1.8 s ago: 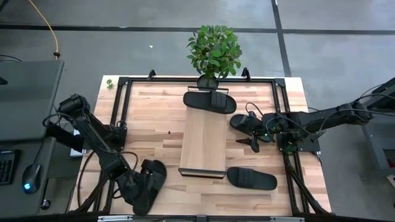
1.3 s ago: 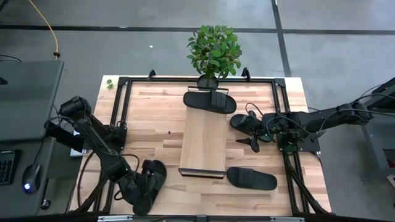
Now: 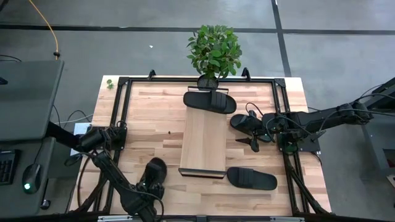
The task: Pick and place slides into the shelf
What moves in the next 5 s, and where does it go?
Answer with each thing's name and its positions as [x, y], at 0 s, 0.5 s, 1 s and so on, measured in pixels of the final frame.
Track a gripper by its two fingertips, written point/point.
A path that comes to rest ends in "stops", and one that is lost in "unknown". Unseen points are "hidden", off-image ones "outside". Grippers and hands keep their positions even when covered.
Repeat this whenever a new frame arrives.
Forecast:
black slide sandal: [150, 185] [151, 184] [152, 182] [149, 178] [147, 174] [152, 175] [158, 177] [163, 176] [168, 171] [173, 171] [179, 176]
robot's left gripper: [157, 171]/[154, 178] [159, 171]/[157, 176] [158, 173]/[157, 174] [154, 169]/[154, 169] [153, 161]/[153, 161] [159, 163]/[159, 164] [163, 168]/[163, 169] [168, 168]/[168, 168] [171, 162]/[171, 162] [178, 157]/[178, 158] [184, 166]/[184, 166]
robot's right gripper: [235, 140]/[235, 128] [235, 140]/[235, 128] [235, 140]/[235, 127] [234, 138]/[234, 125] [232, 137]/[231, 124] [231, 137]/[230, 123] [230, 138]/[228, 124] [222, 141]/[220, 126] [215, 149]/[212, 134] [200, 152]/[196, 137] [200, 153]/[196, 139]

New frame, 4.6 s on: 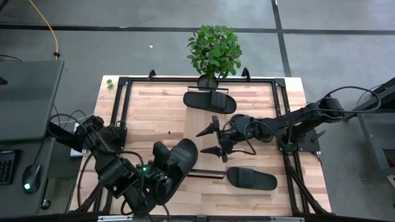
black slide sandal: [173, 172] [180, 178] [182, 179] [186, 175] [188, 174] [188, 173] [188, 171] [192, 148] [196, 130] [200, 133] [201, 133]
robot's left gripper: [179, 160]/[179, 160] [185, 167]/[185, 168] [187, 169]/[187, 170] [192, 164]/[192, 165] [194, 161]/[194, 162] [193, 158]/[193, 160] [193, 151]/[192, 157] [174, 134]/[175, 146] [154, 118]/[155, 128] [147, 115]/[149, 122] [145, 115]/[147, 122]
robot's right gripper: [200, 152]/[196, 137] [200, 154]/[196, 140] [203, 163]/[198, 148] [204, 164]/[199, 151] [204, 163]/[200, 153] [203, 161]/[201, 156] [202, 159]/[201, 156] [199, 147]/[198, 144] [206, 139]/[206, 135] [209, 144]/[208, 143] [211, 141]/[211, 139]

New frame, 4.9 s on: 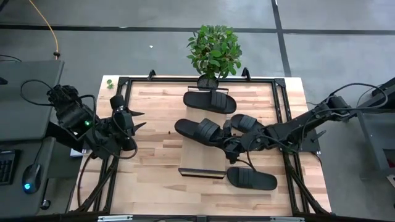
black slide sandal: [201, 133] [201, 132] [202, 132] [202, 132] [202, 132] [202, 131] [202, 131] [203, 130] [204, 124] [206, 120] [206, 118]
robot's left gripper: [145, 115]/[147, 122] [147, 117]/[149, 124] [147, 117]/[149, 124] [148, 119]/[150, 126] [148, 119]/[150, 126] [148, 119]/[150, 126] stops
robot's right gripper: [210, 143]/[210, 141] [214, 140]/[213, 138] [218, 147]/[216, 140] [219, 148]/[216, 136] [221, 149]/[219, 136] [218, 155]/[216, 141] [205, 162]/[201, 149] [201, 152]/[199, 139] [203, 145]/[202, 132] [203, 137]/[205, 124] [205, 129]/[208, 117]

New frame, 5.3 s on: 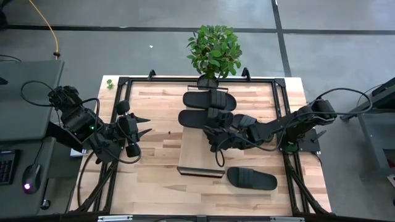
robot's left gripper: [150, 121]/[152, 128] [150, 122]/[152, 129] [151, 122]/[152, 129] [151, 122]/[152, 129] [150, 126]/[152, 133] [151, 124]/[152, 131] [151, 121]/[153, 127] [157, 124]/[159, 130] stops
robot's right gripper: [204, 131]/[206, 119] [206, 129]/[208, 117] [209, 123]/[213, 112] [206, 128]/[209, 117] [206, 135]/[210, 122] [217, 134]/[222, 122] [228, 131]/[235, 119] [242, 123]/[251, 115] [243, 126]/[251, 121] [246, 128]/[253, 124] [247, 129]/[255, 126]

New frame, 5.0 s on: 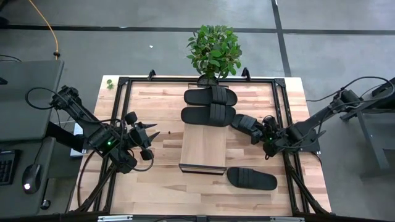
black slide sandal: [252, 128] [252, 128] [252, 126] [251, 126] [250, 126] [249, 126] [248, 126] [247, 125] [246, 125] [246, 121] [248, 121]
robot's right gripper: [247, 129]/[255, 126] [248, 130]/[256, 127] [247, 130]/[254, 128] [245, 128]/[252, 125] [244, 128]/[251, 125] [243, 126]/[250, 123] [240, 125]/[246, 122] [241, 125]/[244, 123] [242, 125]/[242, 125] stops

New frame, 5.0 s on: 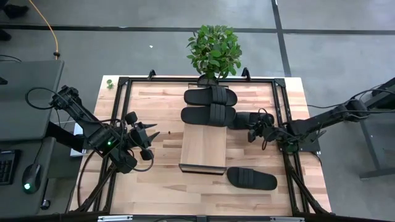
black slide sandal: [248, 121] [249, 119] [251, 116] [257, 113] [261, 110] [262, 108] [261, 109] [255, 113] [246, 118] [235, 126] [226, 131]
robot's right gripper: [245, 124]/[245, 124] [245, 123]/[245, 123] [247, 120]/[248, 120] [251, 118]/[251, 118] [255, 115]/[255, 115] [258, 112]/[258, 112] [257, 114]/[257, 114] [253, 119]/[253, 119] [244, 127]/[244, 127] [237, 133]/[237, 132] [223, 136]/[223, 136]

